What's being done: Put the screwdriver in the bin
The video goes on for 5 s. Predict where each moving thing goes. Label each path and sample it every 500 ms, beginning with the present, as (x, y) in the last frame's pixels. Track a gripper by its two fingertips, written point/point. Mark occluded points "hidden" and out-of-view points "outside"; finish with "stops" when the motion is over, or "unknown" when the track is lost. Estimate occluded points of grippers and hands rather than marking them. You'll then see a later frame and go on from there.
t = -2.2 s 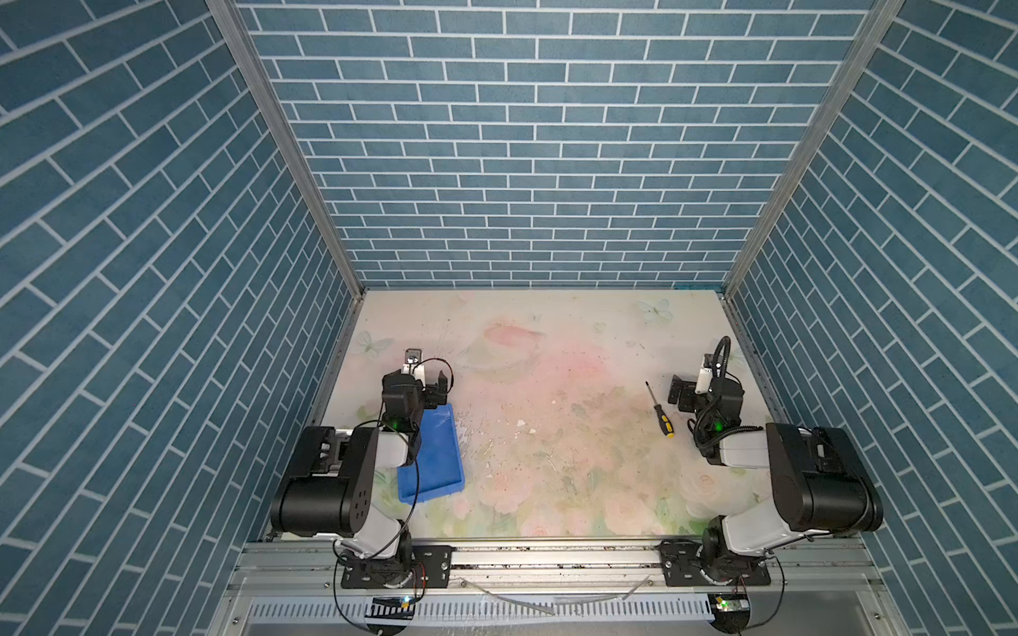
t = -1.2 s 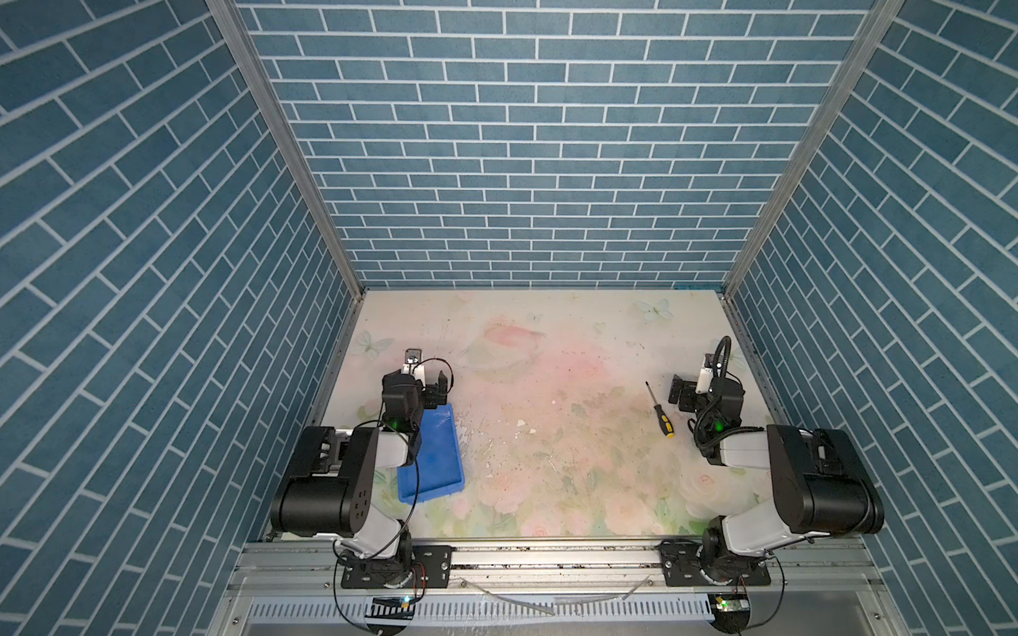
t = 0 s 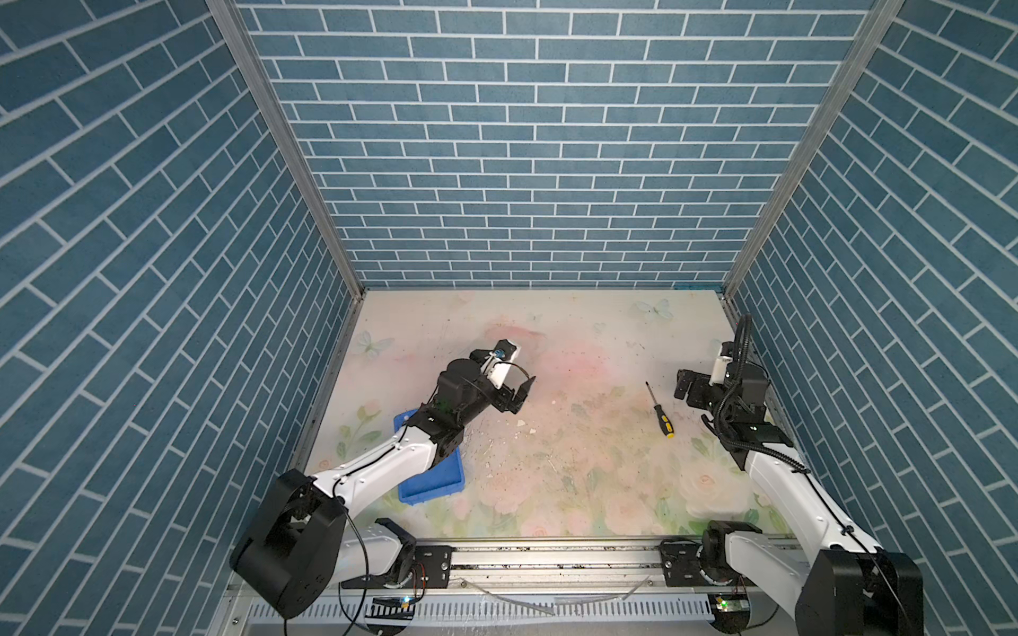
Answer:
black and yellow screwdriver: (660, 412) (660, 412) (660, 412) (662, 412) (664, 407) (651, 376) (608, 336) (578, 332) (571, 332) (548, 342) (509, 361)
robot's left gripper: (501, 352)/(534, 378) (559, 378)/(581, 416) (570, 391)/(589, 430) (565, 394)/(585, 432) (555, 388)/(581, 422) (529, 363)/(563, 376) (554, 329)/(581, 332) (570, 325)/(584, 325) (571, 325)/(576, 325) (565, 328)/(569, 328) (509, 349)/(516, 349)
robot's right gripper: (680, 372)/(720, 382) (652, 389)/(692, 394) (651, 411)/(681, 414) (656, 425)/(673, 428) (659, 426)/(669, 428) (648, 392)/(657, 394) (600, 347)/(608, 346) (567, 344)/(574, 340) (562, 350)/(568, 346) (556, 354)/(572, 344) (533, 378)/(551, 358)

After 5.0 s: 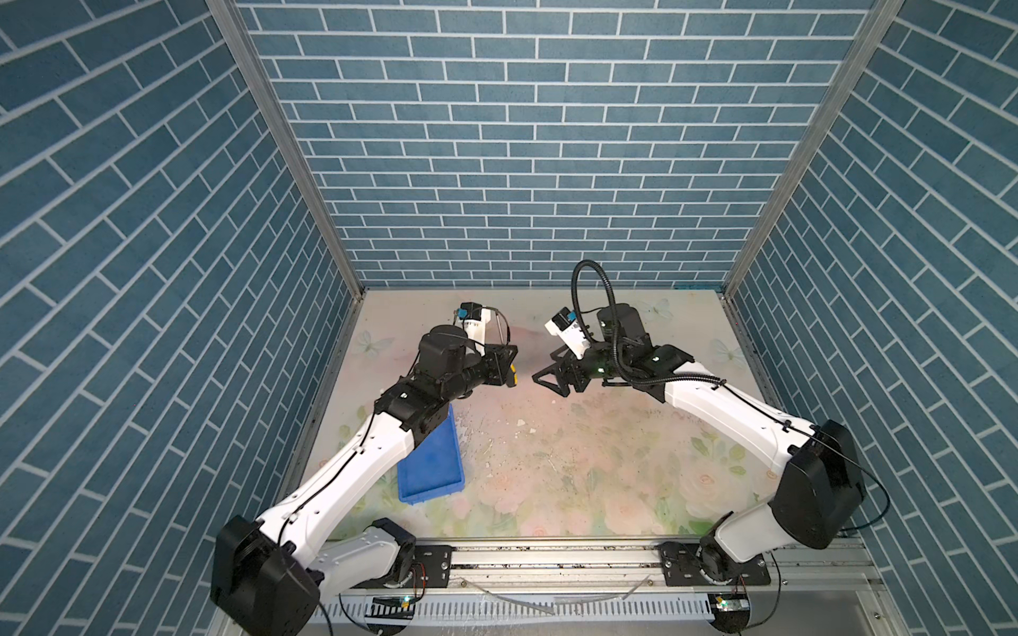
black and yellow screwdriver: (509, 361) (462, 427) (439, 461) stops
robot's left gripper: (509, 349)/(516, 349) (442, 427)/(450, 425) (433, 451)/(441, 449) (433, 460)/(441, 458) (422, 452)/(449, 445) (419, 400)/(461, 396) (422, 364)/(465, 370) (401, 382)/(443, 386) (399, 378)/(439, 381) (401, 372)/(440, 373) (401, 371)/(440, 372)
robot's right gripper: (533, 378)/(551, 358) (507, 399)/(517, 369) (507, 420)/(510, 384) (511, 422)/(513, 385) (509, 415)/(512, 377) (522, 377)/(536, 347) (576, 342)/(607, 327) (667, 358)/(707, 360) (673, 379)/(712, 380) (679, 372)/(718, 377) (679, 369)/(719, 374)

